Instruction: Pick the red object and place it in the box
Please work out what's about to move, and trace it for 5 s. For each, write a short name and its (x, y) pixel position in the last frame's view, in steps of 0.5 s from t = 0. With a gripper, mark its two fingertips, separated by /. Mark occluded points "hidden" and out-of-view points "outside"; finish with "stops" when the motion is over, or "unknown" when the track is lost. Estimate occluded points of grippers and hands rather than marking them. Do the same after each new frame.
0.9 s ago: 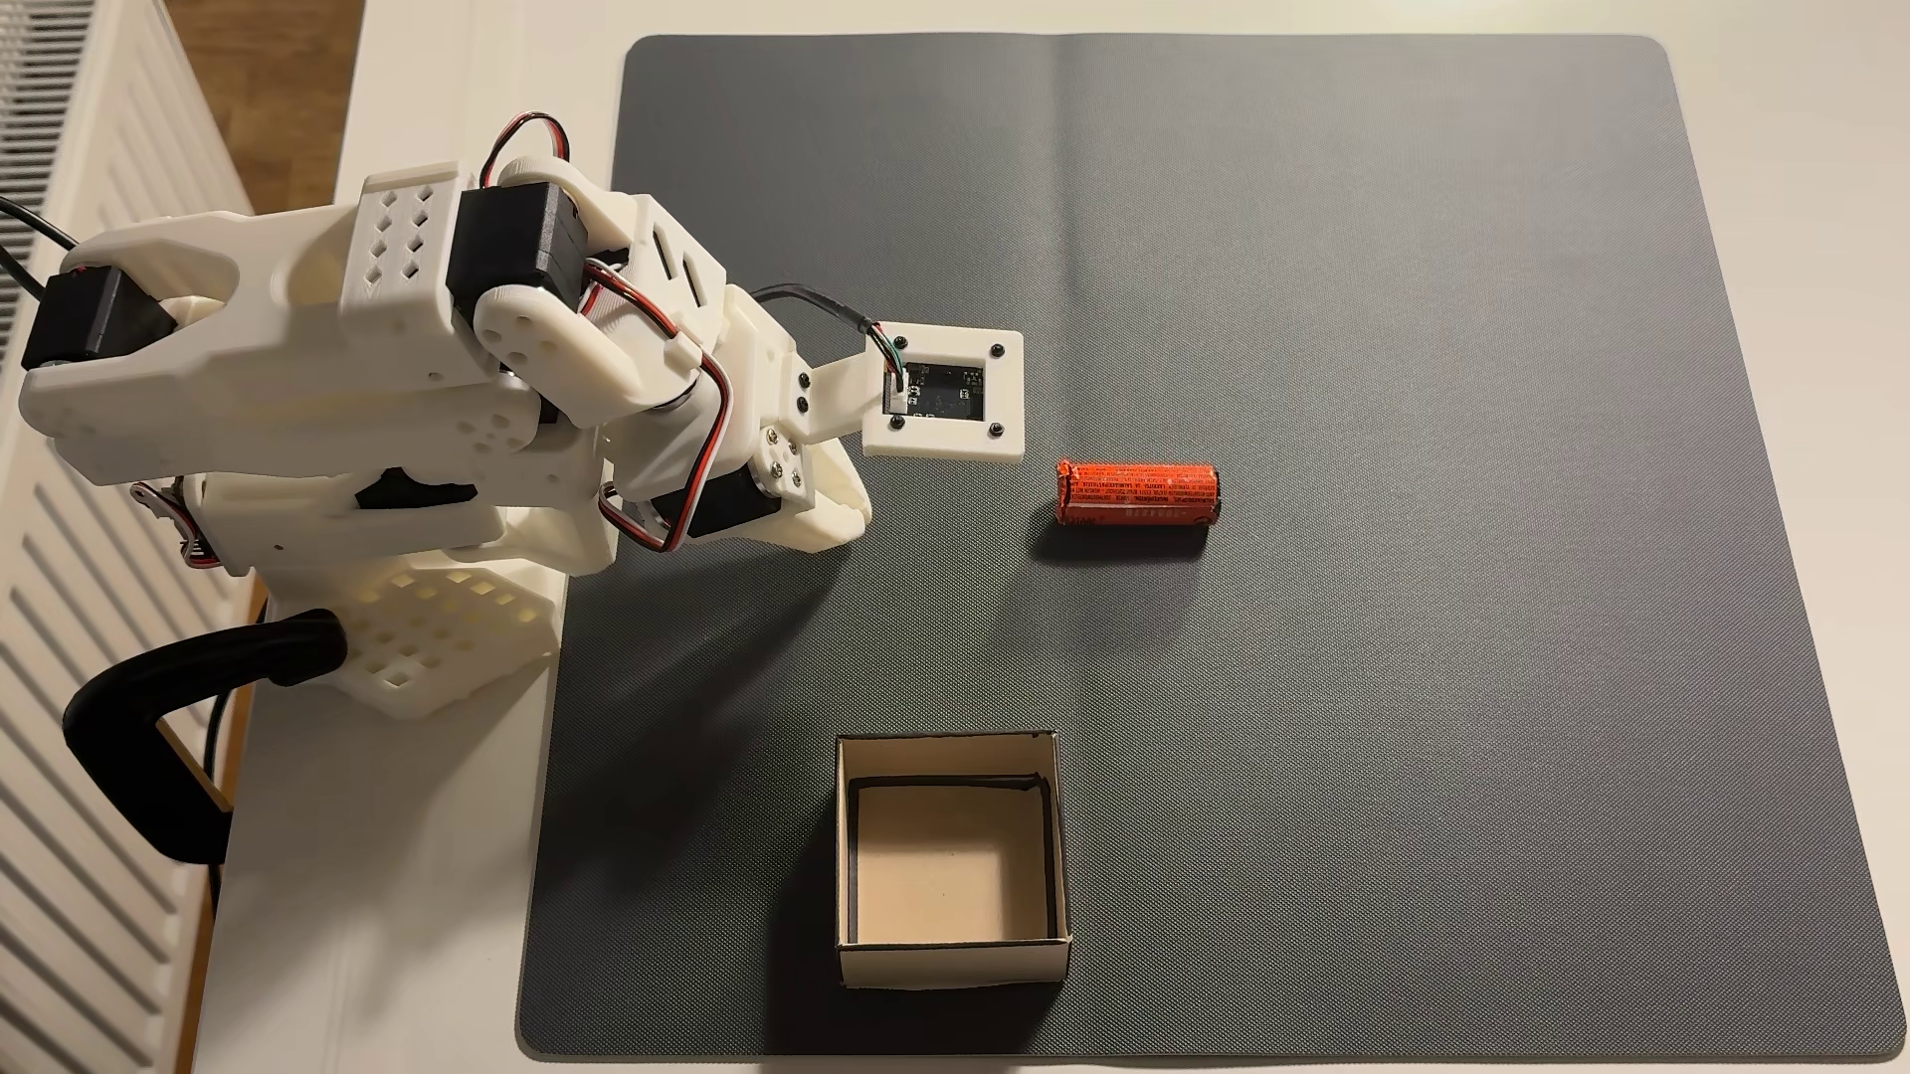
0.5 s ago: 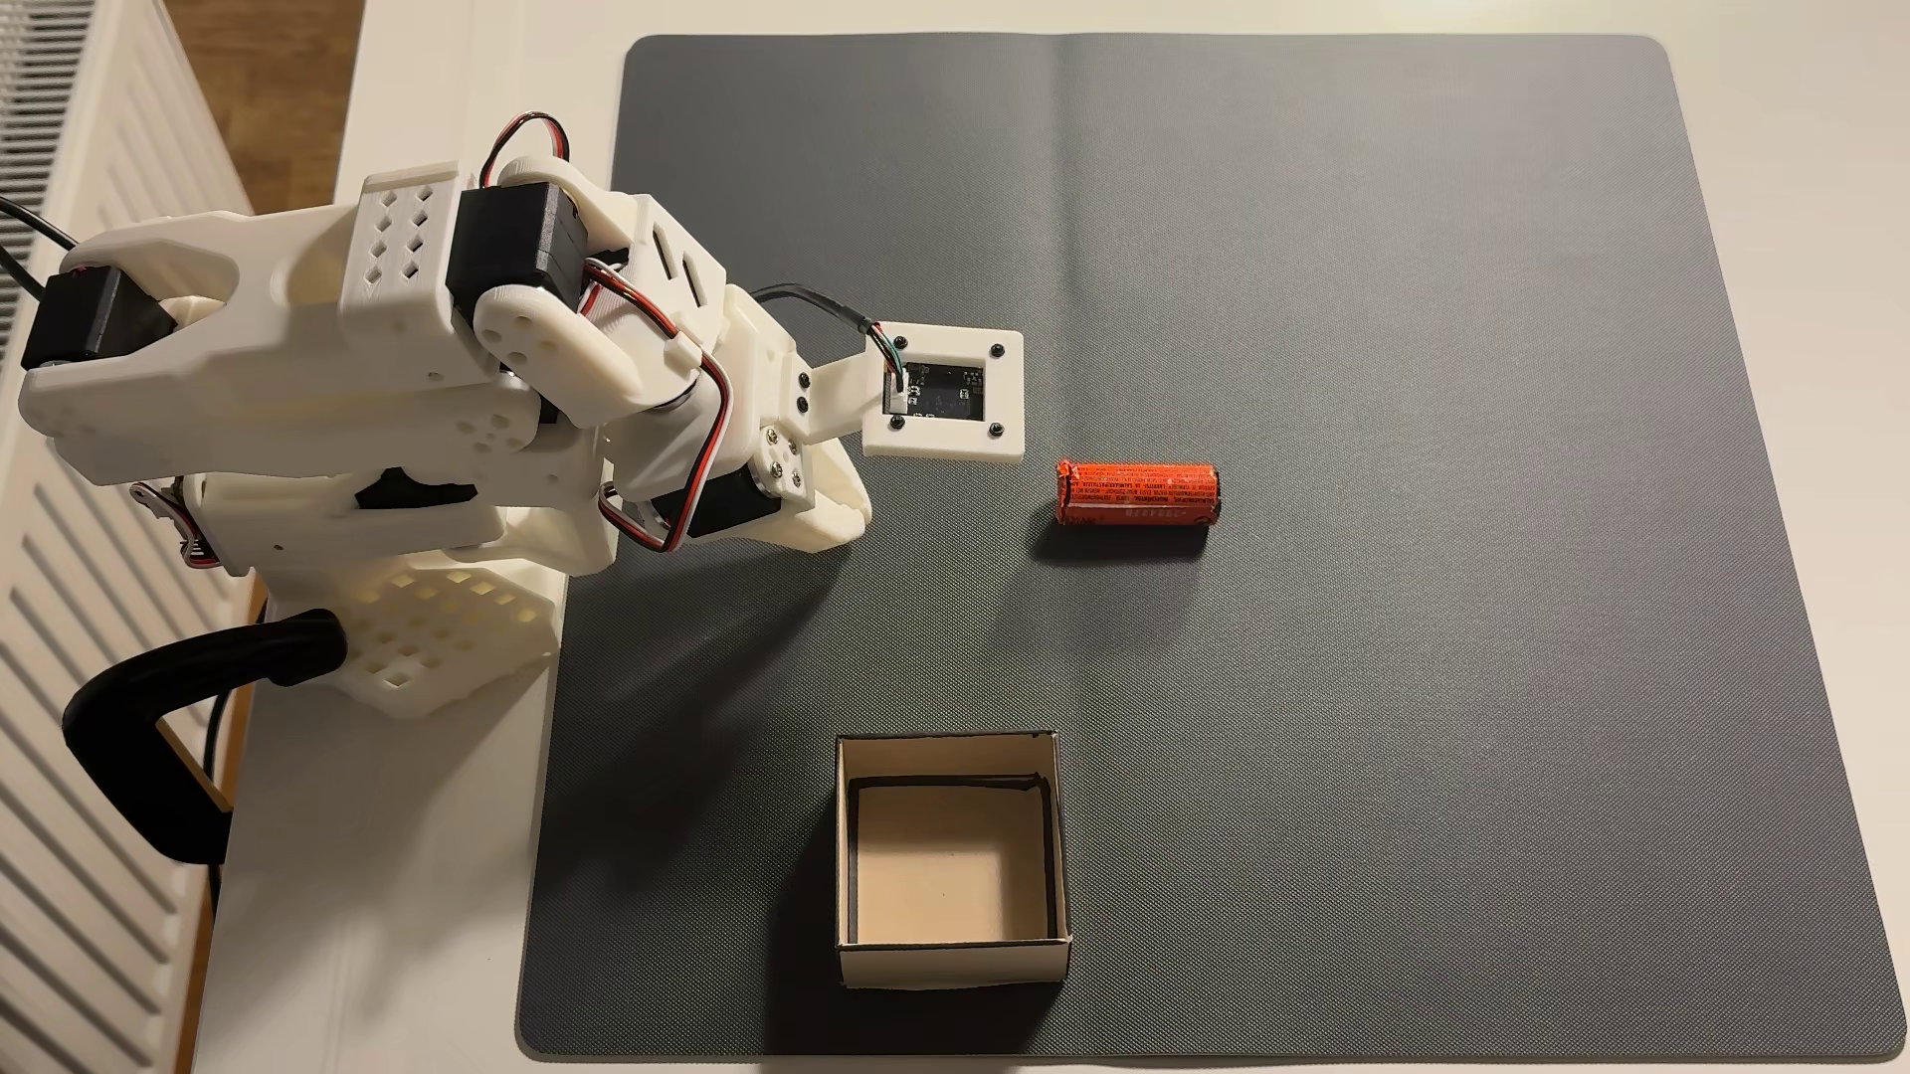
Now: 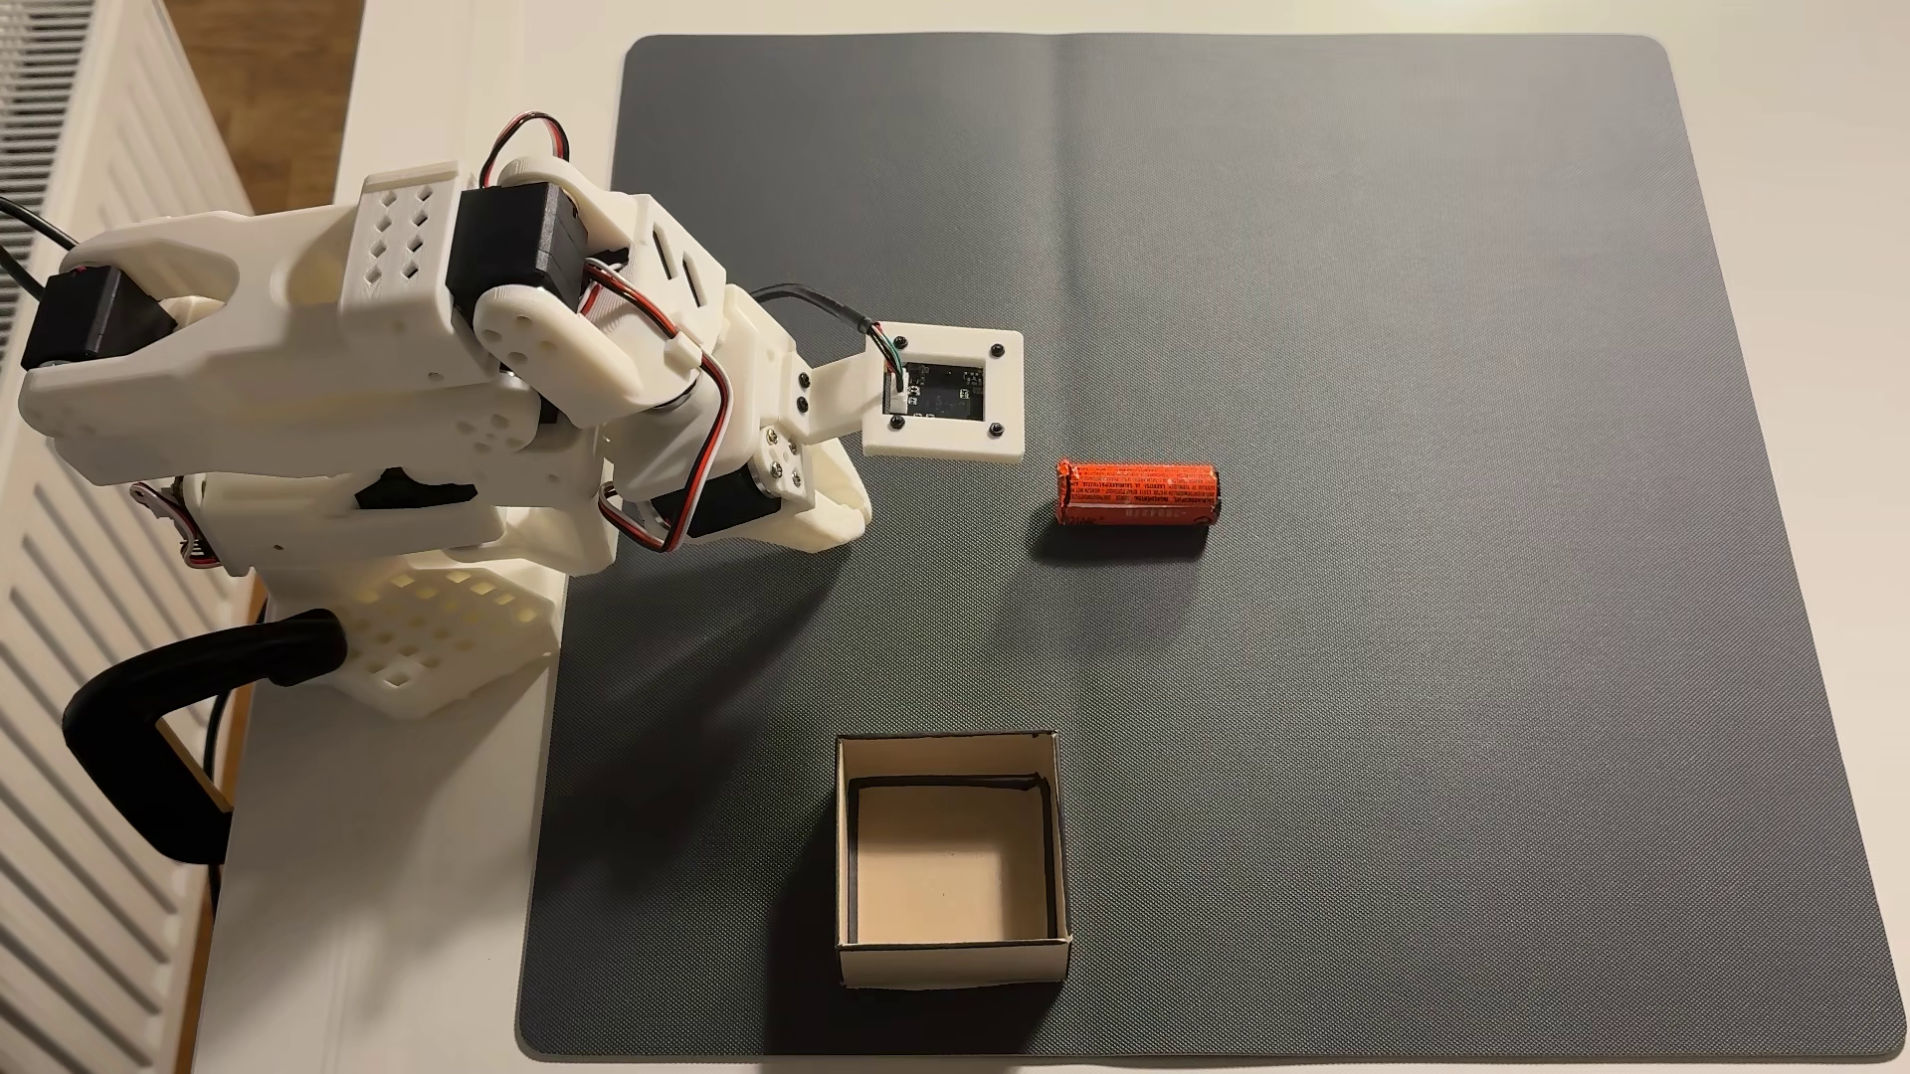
red cylindrical battery: (1140, 495) (1140, 495) (1140, 495) (1140, 495) (1140, 495) (1140, 495) (1140, 495) (1140, 495) (1143, 487) (1156, 445) (1170, 403)
gripper: (869, 552)/(869, 552) (869, 552)/(869, 552) (871, 552)/(871, 552) (971, 431)/(971, 431) (1023, 433)/(1021, 434) (1118, 450)/(1029, 470) (1140, 466)/(1044, 488) (1139, 489)/(1044, 510) (1162, 503)/(1095, 518) (1162, 501)/(1130, 508) (1218, 421)/(1185, 437)

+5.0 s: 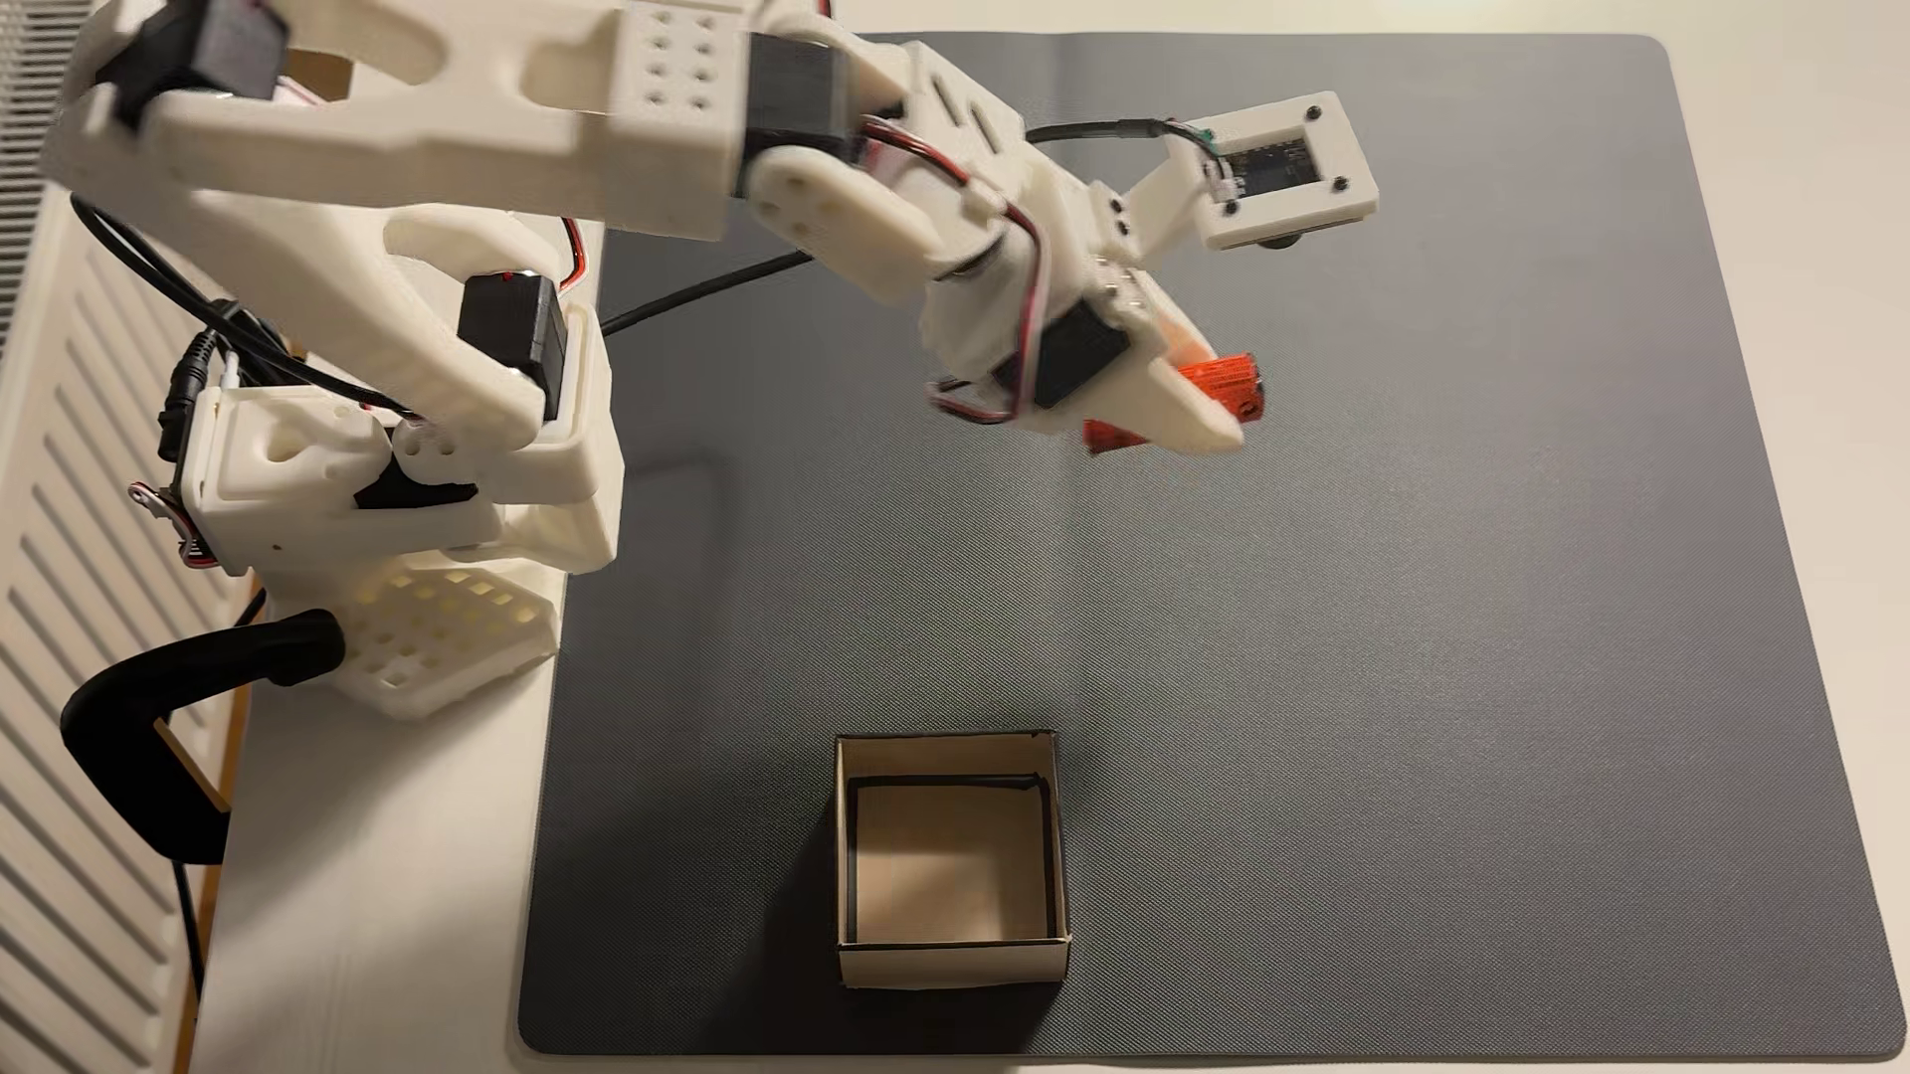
red cylindrical battery: (1170, 403) (976, 621) (913, 756) (929, 779) (961, 871) (961, 874) (961, 883) stops
gripper: (1218, 421)/(1185, 437) (1046, 649)/(1012, 656) (986, 782)/(954, 784) (1000, 781)/(954, 785) (1067, 676)/(1007, 686) (1130, 385)/(1126, 386) (1022, 440)/(1022, 440) (944, 511)/(943, 511) (884, 541)/(884, 541) stops

